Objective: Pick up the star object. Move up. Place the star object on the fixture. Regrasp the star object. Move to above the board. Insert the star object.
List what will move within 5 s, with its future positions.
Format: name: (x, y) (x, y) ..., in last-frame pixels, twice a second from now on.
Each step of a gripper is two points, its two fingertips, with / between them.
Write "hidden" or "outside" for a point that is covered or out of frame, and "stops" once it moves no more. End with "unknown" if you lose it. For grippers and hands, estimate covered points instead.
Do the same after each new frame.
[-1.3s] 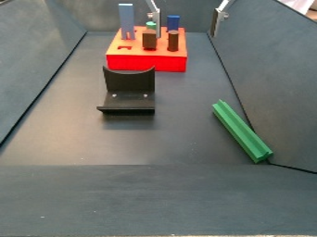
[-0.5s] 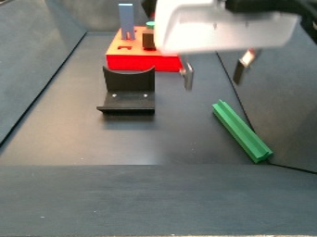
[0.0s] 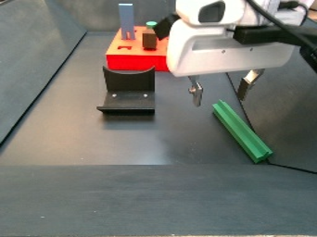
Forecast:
green star-shaped peg: (242, 131) (241, 131) (240, 131) (239, 132) (239, 128) (236, 128) (239, 116) (244, 101) (248, 86) (248, 68) (247, 50)
gripper: (200, 104)/(238, 99) (208, 110)/(240, 103) (208, 119)/(239, 111) (216, 122)/(235, 117) (217, 117)/(231, 114) (216, 116)/(230, 113) (218, 106)/(232, 102) (221, 90)/(236, 87) (225, 73)/(242, 71) (232, 53)/(250, 51) (222, 41)/(242, 40)

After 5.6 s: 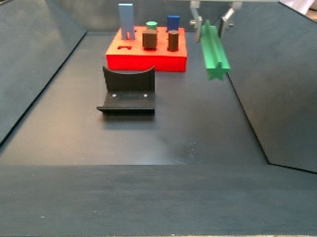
green star-shaped peg: (214, 50) (196, 49) (179, 42) (163, 37) (151, 34) (136, 35) (131, 49) (130, 64) (129, 74) stops
gripper: (199, 40)/(218, 41) (183, 40)/(201, 41) (166, 30)/(185, 31) (153, 23)/(171, 25) (140, 21)/(159, 21) (125, 20)/(144, 21) (120, 32)/(139, 32) (121, 58)/(137, 57) (119, 59)/(136, 59) (108, 57)/(145, 56) (102, 28)/(143, 27)

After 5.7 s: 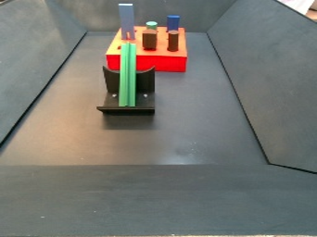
green star-shaped peg: (128, 75) (128, 75) (128, 75) (128, 75) (128, 75) (128, 75) (128, 75) (128, 73) (128, 65) (128, 57) (126, 40)
gripper: outside outside outside outside outside outside (105, 4)/outside (110, 36)/(147, 33) (112, 60)/(147, 57) (120, 49)/(136, 48) (116, 17)/(134, 15)

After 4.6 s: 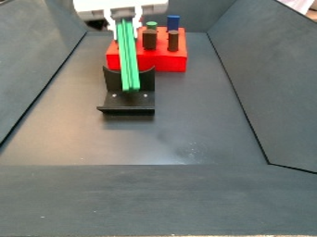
green star-shaped peg: (128, 55) (126, 36) (123, 17) (121, 1) hidden hidden hidden hidden (179, 2) (176, 6) (173, 9)
gripper: (119, 42)/(136, 41) (115, 12)/(133, 10) outside outside outside outside outside outside outside outside outside

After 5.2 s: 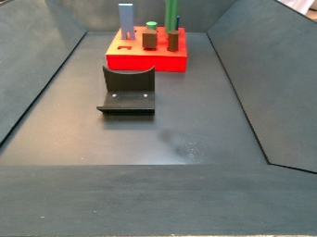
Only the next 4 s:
green star-shaped peg: (171, 11) (174, 14) (175, 16) (175, 16) (176, 16) (176, 16) (174, 20) (171, 24) (170, 26)
gripper: outside outside outside outside outside/(175, 0) outside/(181, 0) outside/(179, 0) (166, 13)/(176, 15) (164, 17)/(174, 19)

